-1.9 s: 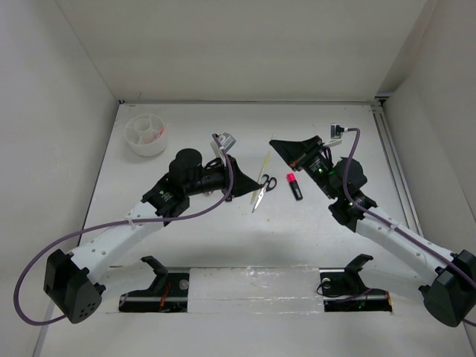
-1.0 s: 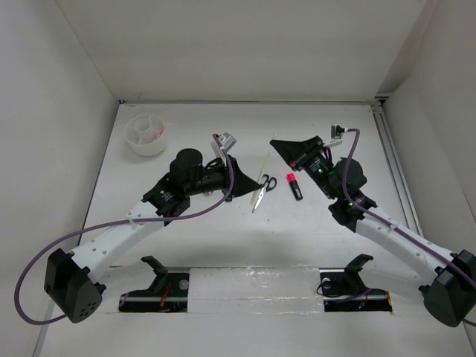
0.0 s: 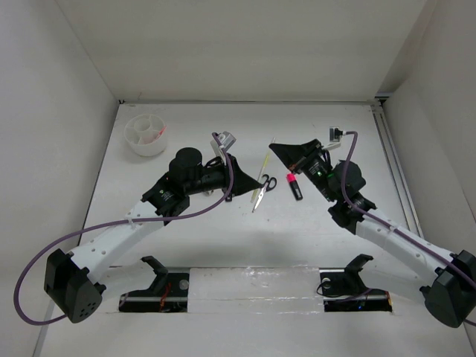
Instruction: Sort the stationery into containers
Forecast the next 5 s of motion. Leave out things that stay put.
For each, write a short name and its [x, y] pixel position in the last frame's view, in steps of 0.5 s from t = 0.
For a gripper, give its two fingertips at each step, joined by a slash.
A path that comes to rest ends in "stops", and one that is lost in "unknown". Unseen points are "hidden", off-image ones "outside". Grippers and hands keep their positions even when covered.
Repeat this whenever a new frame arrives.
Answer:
thin yellow pen: [263, 170] [263, 170] [261, 171] [261, 173] [261, 173] [262, 174] [260, 174] [257, 173] [254, 172] [251, 172] [248, 166]
robot's left gripper: [259, 183]/[260, 184] [259, 183]/[260, 184] [259, 183]/[260, 184] [258, 184]/[259, 184] [257, 184]/[258, 184] [258, 184]/[259, 184] [256, 184]/[257, 184] [254, 181]/[255, 181] [252, 178]/[253, 179] stops
robot's right gripper: [271, 144]/[271, 144] [272, 144]/[272, 144] [268, 147]/[268, 147] [268, 148]/[268, 148] [269, 149]/[269, 149] [268, 151]/[268, 151] [263, 154]/[263, 154] [263, 153]/[263, 153] [260, 153]/[260, 153] [255, 154]/[255, 154] [255, 155]/[255, 155]

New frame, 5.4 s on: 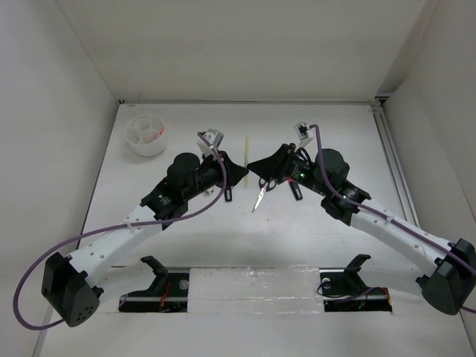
thin yellow pen: [246, 161] hidden hidden hidden hidden hidden hidden hidden [156, 132] hidden hidden
robot's left gripper: [246, 169]/[248, 169] [227, 144]/[228, 144] [177, 125]/[178, 126] [159, 122]/[160, 123] [153, 123]/[155, 124] [154, 127]/[155, 128] [151, 133]/[155, 134] [147, 131]/[156, 133] [119, 92]/[151, 93] [130, 107]/[156, 96] [151, 139]/[174, 129]
robot's right gripper: [247, 164]/[253, 163] [270, 157]/[276, 155] [281, 168]/[288, 165] [276, 180]/[283, 176] [271, 181]/[278, 178] [271, 182]/[278, 179] [271, 182]/[278, 179] [268, 182]/[274, 179] [261, 182]/[276, 177] [264, 162]/[286, 161] [287, 171]/[311, 172]

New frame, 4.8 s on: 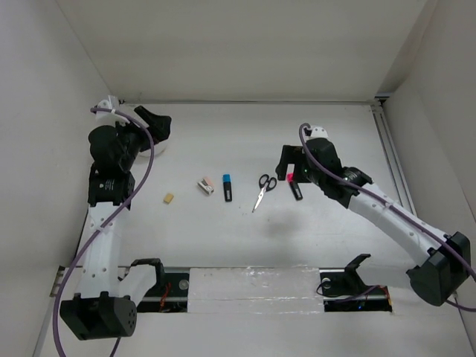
pink-capped black highlighter: [295, 187] [295, 187] [292, 184] [276, 175] [233, 167] [201, 159] [191, 149] [182, 142] hidden hidden hidden
robot's left gripper: [145, 127]/[169, 117] [156, 142]/[179, 133] [158, 142]/[181, 134] [187, 149]/[202, 143] [189, 150]/[203, 145] [185, 150]/[200, 144] [192, 148]/[195, 147] [162, 119]/[165, 118] [115, 119]/[117, 117] [114, 119]/[117, 117] [120, 125]/[122, 123]
robot's right gripper: [278, 169]/[302, 169] [288, 188]/[310, 188] [297, 192]/[302, 192] [265, 174]/[271, 173] [199, 162]/[205, 160] [199, 165]/[205, 163] [194, 165]/[199, 163] [207, 179]/[222, 172] [246, 189]/[260, 180] [246, 194]/[259, 185] [241, 199]/[255, 190]

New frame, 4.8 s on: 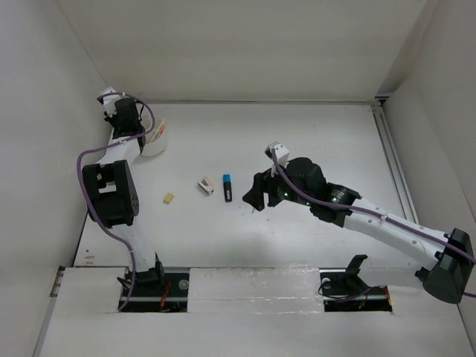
blue-capped black highlighter: [227, 187] [227, 187] [227, 187] [227, 187] [233, 191] [212, 146] [200, 150] [191, 151] [180, 148] hidden hidden
robot's left gripper: [119, 124]/[122, 122] [117, 132]/[131, 123] [98, 97]/[121, 78] [109, 126]/[133, 106] [127, 131]/[151, 114] [176, 147]/[191, 135] [186, 143]/[195, 134] [190, 142]/[193, 139] [178, 136]/[180, 134] [122, 101]/[125, 99] [113, 110]/[116, 108]
robot's right gripper: [242, 198]/[256, 188] [237, 200]/[253, 189] [218, 182]/[238, 174] [222, 191]/[237, 186] [234, 193]/[239, 192] [213, 150]/[219, 149] [197, 150]/[203, 148] [187, 155]/[192, 153] [198, 165]/[217, 158] [238, 184]/[257, 177] [243, 187]/[262, 179]

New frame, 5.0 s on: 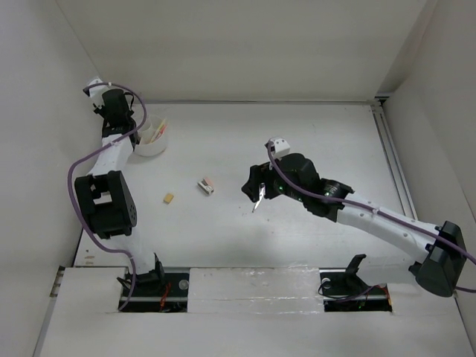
robot's left gripper: [113, 111]/[116, 109] [110, 121]/[113, 119] [115, 120]/[117, 118] [116, 132]/[130, 121] [96, 107]/[117, 87] [91, 128]/[107, 100] [108, 150]/[128, 126] [114, 159]/[133, 136] [122, 171]/[142, 150] [143, 191]/[163, 172] [144, 185]/[165, 166]
robot's right gripper: [242, 187]/[261, 179] [239, 192]/[258, 183] [238, 191]/[257, 182] [237, 191]/[255, 182] [234, 193]/[255, 183] [227, 188]/[248, 178] [215, 193]/[236, 182] [207, 193]/[226, 181] [202, 198]/[223, 186] [196, 202]/[218, 189] [206, 193]/[229, 181]

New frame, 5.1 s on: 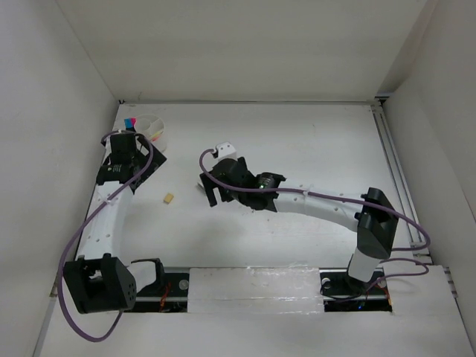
robot's left gripper: [141, 179]/[162, 160] [143, 179]/[164, 162] [133, 188]/[153, 167] [118, 182]/[135, 157] [117, 180]/[135, 155] [125, 180]/[143, 156] [127, 174]/[146, 152] [127, 175]/[146, 153] [124, 174]/[142, 151] [141, 171]/[161, 152] [187, 185]/[199, 174]
robot's right gripper: [211, 191]/[235, 181] [262, 177]/[285, 177] [213, 184]/[236, 179] [166, 206]/[183, 192] [164, 203]/[179, 189] [164, 206]/[177, 192] [166, 203]/[176, 193] [165, 203]/[173, 193] [167, 200]/[172, 194] [192, 207]/[197, 201] [205, 183]/[209, 175]

